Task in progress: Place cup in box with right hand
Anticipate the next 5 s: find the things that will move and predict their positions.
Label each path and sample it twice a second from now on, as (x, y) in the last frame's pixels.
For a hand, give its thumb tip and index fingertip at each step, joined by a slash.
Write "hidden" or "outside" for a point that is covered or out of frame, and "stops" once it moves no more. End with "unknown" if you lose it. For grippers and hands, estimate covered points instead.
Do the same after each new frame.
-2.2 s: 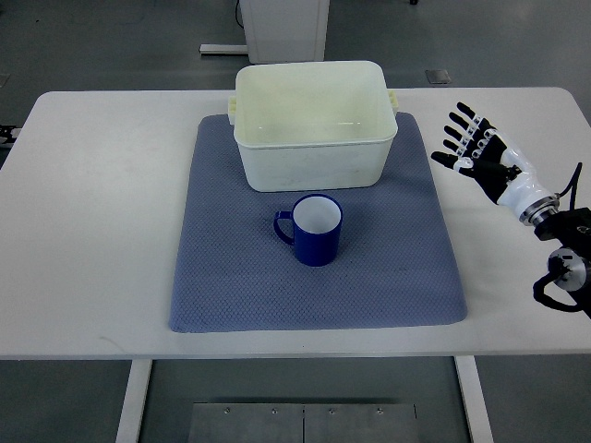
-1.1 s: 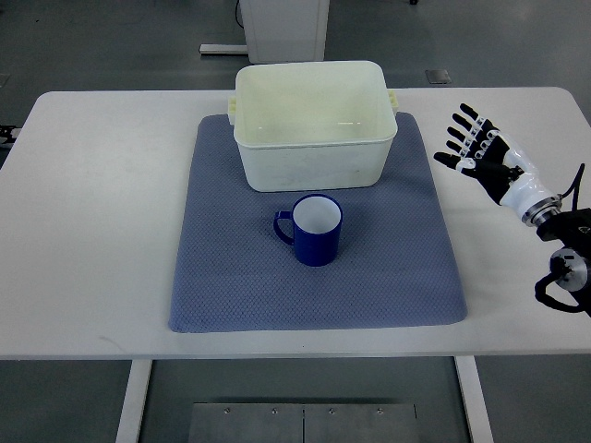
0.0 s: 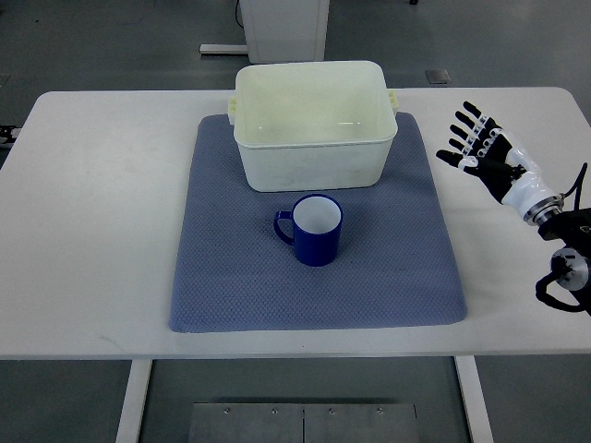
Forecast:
black and white robot hand: (438, 153)/(464, 103) (448, 151)/(478, 101) (460, 152)/(489, 101) (476, 168)/(493, 107) (491, 184)/(497, 113) (473, 203)/(472, 128) (431, 224)/(427, 149) (391, 237)/(387, 160) (359, 236)/(360, 158) (336, 242)/(343, 166) (314, 247)/(325, 173)

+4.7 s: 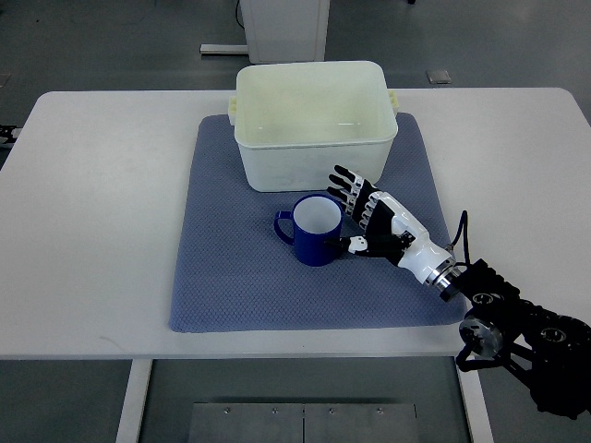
blue mug with white interior: (315, 230) (315, 230) (315, 230) (308, 232) (308, 233) (338, 219) (388, 181) (426, 134) (438, 93) (400, 76) (364, 63)
black and white robot hand: (325, 243)/(336, 167) (306, 250)/(317, 177) (296, 246)/(311, 173) (285, 245)/(304, 172) (285, 236)/(292, 189) (315, 223)/(318, 178) (365, 185)/(367, 138) (402, 138)/(404, 87) (411, 97)/(414, 42) (373, 79)/(377, 26) (335, 65)/(340, 15)

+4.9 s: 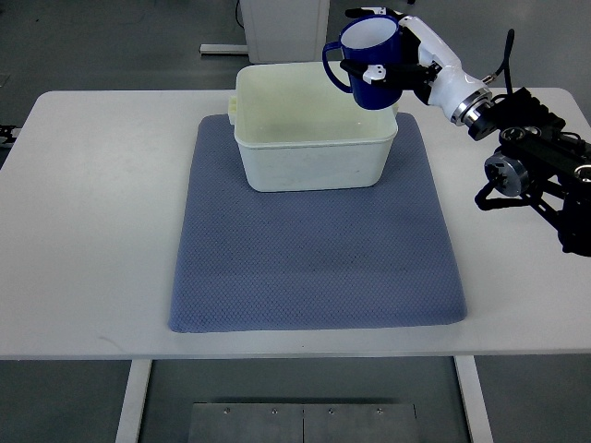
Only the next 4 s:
blue mug with white interior: (370, 62) (339, 69) (327, 84) (327, 115) (329, 141) (331, 144) stops
black and white robot hand: (342, 64)/(346, 13) (308, 68)/(314, 23) (296, 82)/(306, 40) (299, 99)/(321, 45) (301, 113)/(332, 47) (346, 86)/(382, 23) (407, 59)/(449, 2) (454, 76)/(500, 35) (458, 111)/(502, 83)

